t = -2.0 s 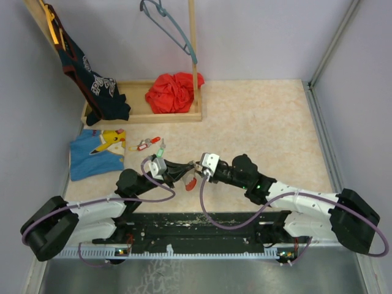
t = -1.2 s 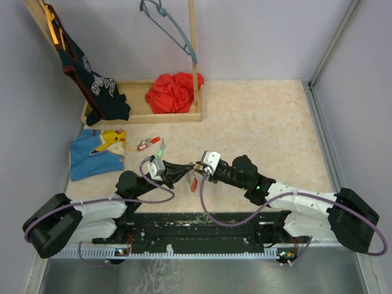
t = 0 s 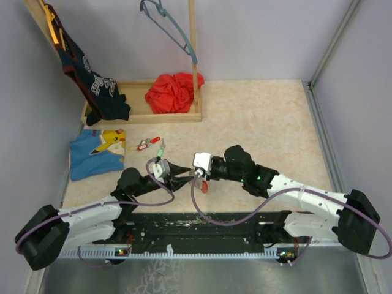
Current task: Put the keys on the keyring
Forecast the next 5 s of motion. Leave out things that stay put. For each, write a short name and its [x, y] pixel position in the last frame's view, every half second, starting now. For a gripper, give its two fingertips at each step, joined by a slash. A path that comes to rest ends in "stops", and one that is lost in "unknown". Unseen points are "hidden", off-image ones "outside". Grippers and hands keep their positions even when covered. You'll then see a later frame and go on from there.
robot's left gripper: [191, 169]/[194, 176] [195, 169]/[196, 173] [194, 169]/[194, 169] [191, 169]/[191, 169] [190, 168]/[190, 168] [190, 168]/[190, 168] [190, 168]/[190, 168] [191, 168]/[191, 168] [190, 168]/[190, 169] [191, 167]/[193, 171] [193, 168]/[193, 168]

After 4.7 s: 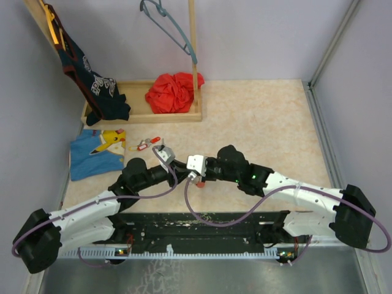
metal keyring with red handle: [197, 180] [197, 179] [195, 181] [194, 181] [193, 180] [193, 179] [194, 177] [196, 174] [198, 173] [195, 170] [192, 170]
robot's left gripper: [191, 166]/[194, 170] [193, 168]/[193, 168] [191, 169]/[191, 169] [193, 168]/[193, 168] [193, 167]/[193, 167] [192, 165]/[192, 165] [193, 163]/[193, 163] [195, 159]/[195, 159] [196, 157]/[200, 162] [183, 152]/[191, 157] [180, 155]/[187, 155]
robot's right gripper: [194, 167]/[194, 167] [194, 167]/[194, 167] [195, 171]/[195, 170] [193, 172]/[193, 171] [197, 174]/[198, 171] [199, 174]/[203, 164] [192, 175]/[197, 166] [191, 174]/[196, 167] [194, 168]/[194, 168] stops

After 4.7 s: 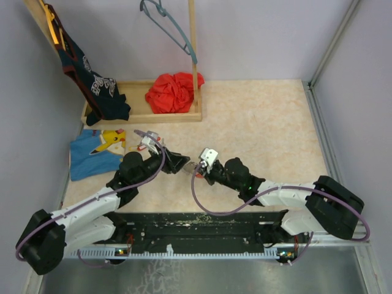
robot's left gripper: [181, 154]/[189, 157] [183, 157]/[189, 157] [190, 165]/[193, 165] [190, 166]/[193, 166] [188, 166]/[192, 166] [188, 167]/[192, 167] [190, 166]/[191, 166] [190, 168]/[191, 168] [183, 162]/[187, 163] [189, 172]/[193, 171] [192, 168]/[195, 167]

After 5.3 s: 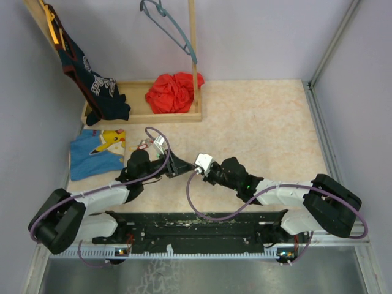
metal keyring with red handle: [198, 168] [198, 168] [198, 165] [197, 163] [196, 161] [194, 165] [195, 166] [193, 175] [195, 178] stops
key with yellow tag: hidden hidden hidden hidden [201, 163] hidden hidden [195, 174] [196, 176] stops
robot's left gripper: [193, 167]/[195, 166] [192, 167]/[194, 166] [192, 167]/[194, 167] [192, 167]/[193, 166] [191, 166]/[191, 166] [189, 165]/[189, 165] [187, 162]/[187, 162] [190, 163]/[190, 163] [192, 166]/[192, 166] [193, 169]/[193, 169] [193, 170]/[193, 170]

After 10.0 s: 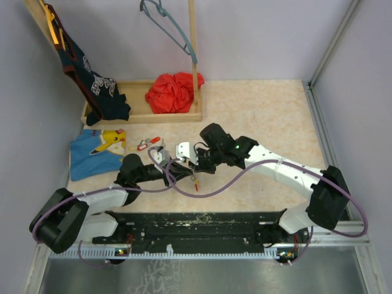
robot's left gripper: [192, 171]/[192, 172] [192, 172]/[192, 172] [191, 171]/[191, 171] [191, 171]/[191, 171] [191, 171]/[191, 171] [182, 156]/[187, 164] [162, 139]/[171, 141] [160, 147]/[166, 148] [160, 146]/[166, 148] [162, 147]/[163, 147] [164, 148]/[164, 148]

